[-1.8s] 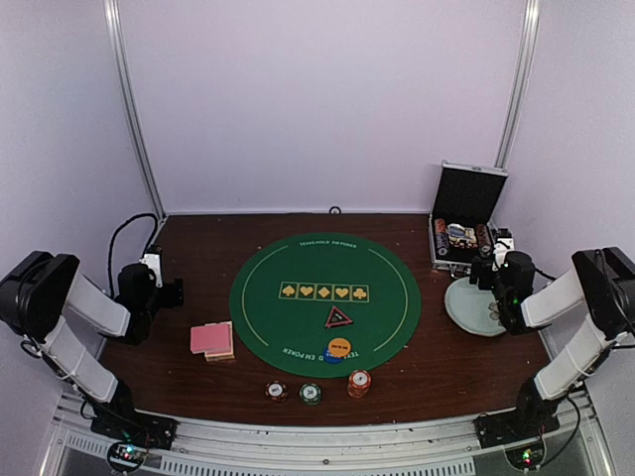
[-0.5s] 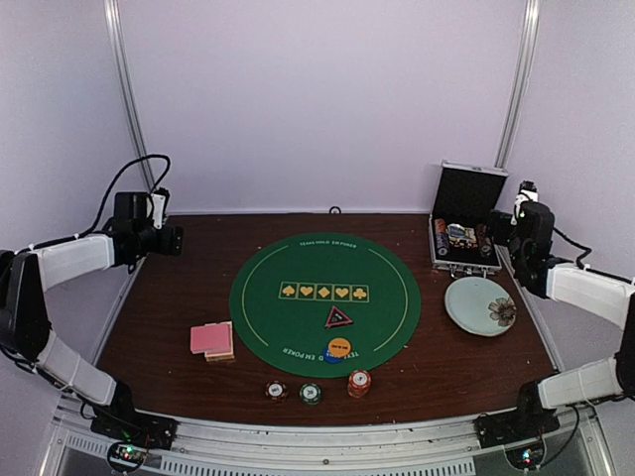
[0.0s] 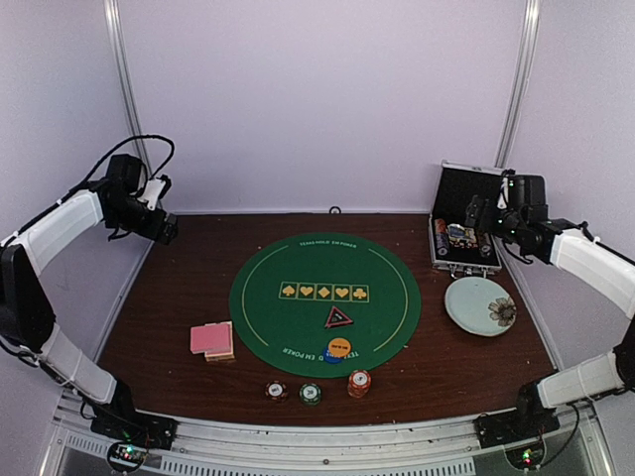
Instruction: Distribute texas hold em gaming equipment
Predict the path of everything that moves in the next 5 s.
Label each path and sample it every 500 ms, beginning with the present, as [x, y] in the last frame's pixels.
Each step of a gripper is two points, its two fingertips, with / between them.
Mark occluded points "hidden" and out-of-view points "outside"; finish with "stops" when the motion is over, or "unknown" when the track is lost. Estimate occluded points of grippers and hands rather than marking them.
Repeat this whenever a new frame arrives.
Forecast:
red and black triangular marker: [338, 317] [338, 317] [338, 317] [338, 317] [338, 317] [338, 317] [337, 318] [329, 318] [295, 317] [259, 315] [257, 316]
robot's left gripper: [147, 224]/[177, 234] [151, 235]/[179, 244] [159, 240]/[185, 248] [165, 246]/[189, 253] stops
robot's right gripper: [466, 209]/[499, 221] [382, 249]/[418, 245] [355, 290]/[388, 278] [347, 315]/[373, 299] [337, 328]/[352, 317] [340, 331]/[354, 319] [339, 332]/[352, 320] [334, 330]/[342, 322] [301, 328]/[309, 320] [263, 327]/[272, 320] [267, 322]/[291, 304]

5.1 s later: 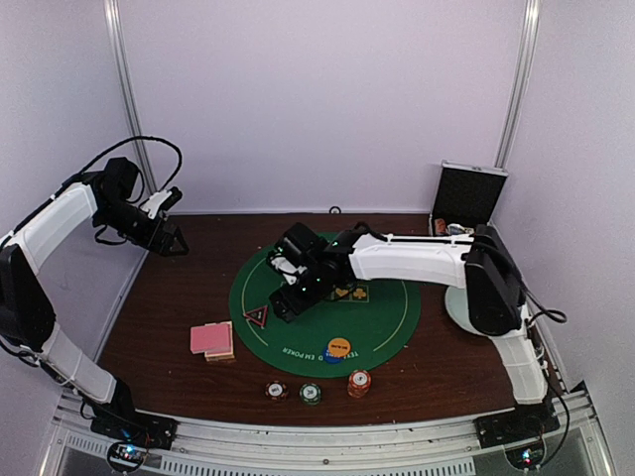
orange big blind button: [339, 347] hidden hidden hidden [335, 333] [328, 308] hidden [325, 261] [325, 261] hidden hidden
blue small blind button: [333, 354] [333, 354] [333, 354] [333, 352] [332, 349] [331, 337] [330, 335] [330, 335] [330, 335] [330, 335] [336, 338]
robot's right gripper: [277, 314]/[304, 296] [332, 347]/[360, 332] [334, 354]/[353, 345] [334, 356]/[352, 348] [335, 343]/[350, 338] [327, 318]/[342, 315] [322, 296]/[338, 293] [324, 267]/[339, 265] [325, 281]/[348, 273] [318, 332]/[337, 320] [319, 335]/[333, 325]

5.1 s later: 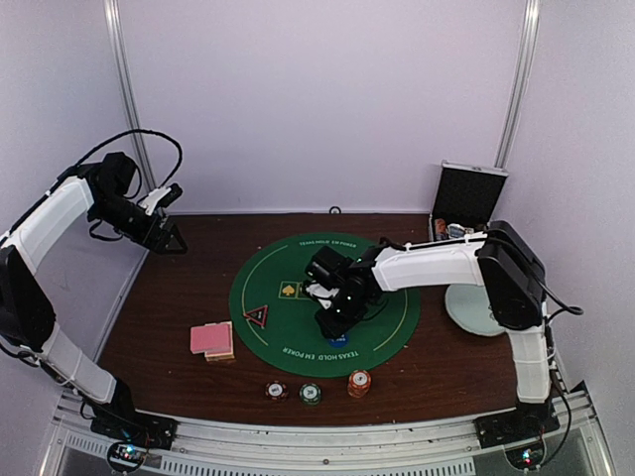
blue small blind button: [337, 339] [361, 348] [365, 351] hidden hidden hidden hidden hidden hidden [365, 351] [365, 351]
red poker chips: [359, 379] [359, 379] [359, 379] hidden hidden hidden hidden hidden hidden [353, 265] [346, 266]
robot's right gripper: [325, 336]/[337, 328] [351, 341]/[362, 333] [356, 339]/[380, 322] [348, 354]/[378, 328] [350, 387]/[377, 358] [348, 394]/[369, 369] [349, 390]/[364, 373] [350, 385]/[363, 371] [336, 333]/[350, 320] [344, 267]/[358, 261] [339, 267]/[352, 262]

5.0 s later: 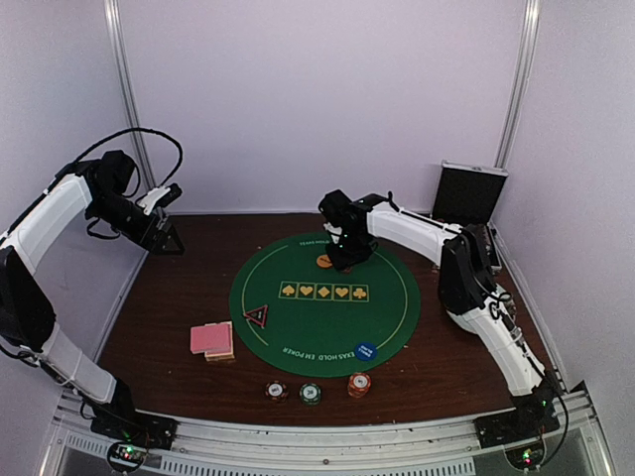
robot's right gripper: [339, 268]/[352, 262] [340, 262]/[353, 257] [335, 264]/[358, 256] [333, 266]/[363, 251] [350, 376]/[381, 348] [348, 389]/[376, 363] [348, 394]/[370, 373] [350, 391]/[365, 377] [354, 388]/[368, 375] [331, 361]/[345, 348] [269, 348]/[282, 337]

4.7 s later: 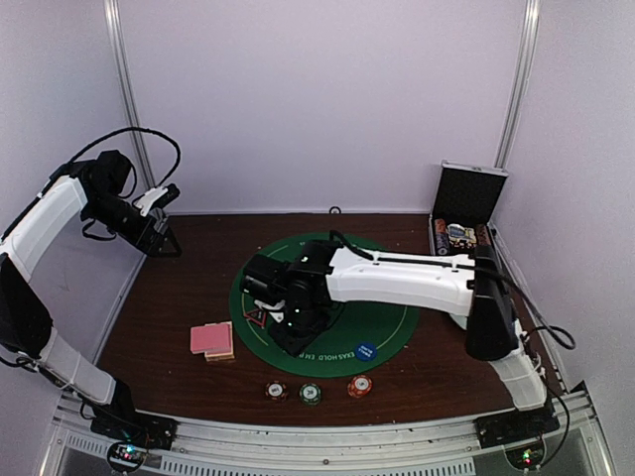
red poker chips: [360, 385] [360, 385] [360, 385] [360, 385] [360, 385] [360, 385] hidden hidden hidden [373, 347] [379, 340]
robot's right gripper: [289, 349]/[303, 337] [270, 343]/[283, 332] [264, 340]/[281, 328] [265, 334]/[286, 319] [337, 349]/[365, 327] [342, 384]/[372, 361] [347, 394]/[373, 373] [349, 394]/[368, 379] [353, 393]/[366, 382] [355, 377]/[368, 365] [375, 332]/[390, 324]

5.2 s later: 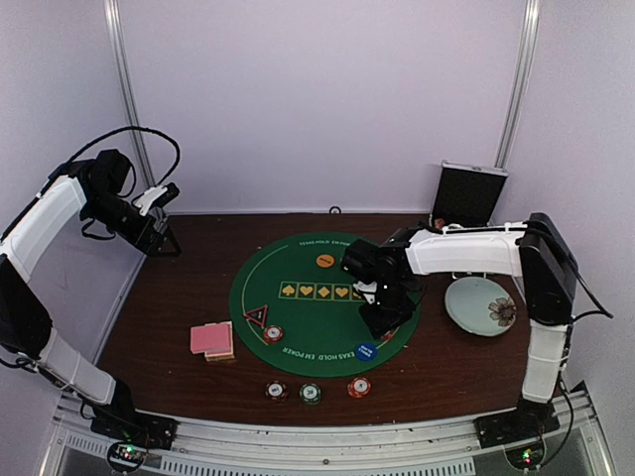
robot's right gripper: [376, 336]/[390, 328] [378, 345]/[392, 337] [377, 345]/[397, 334] [338, 336]/[366, 313] [302, 390]/[326, 355] [299, 407]/[318, 373] [300, 405]/[314, 380] [298, 404]/[310, 382] [302, 402]/[311, 386] stops

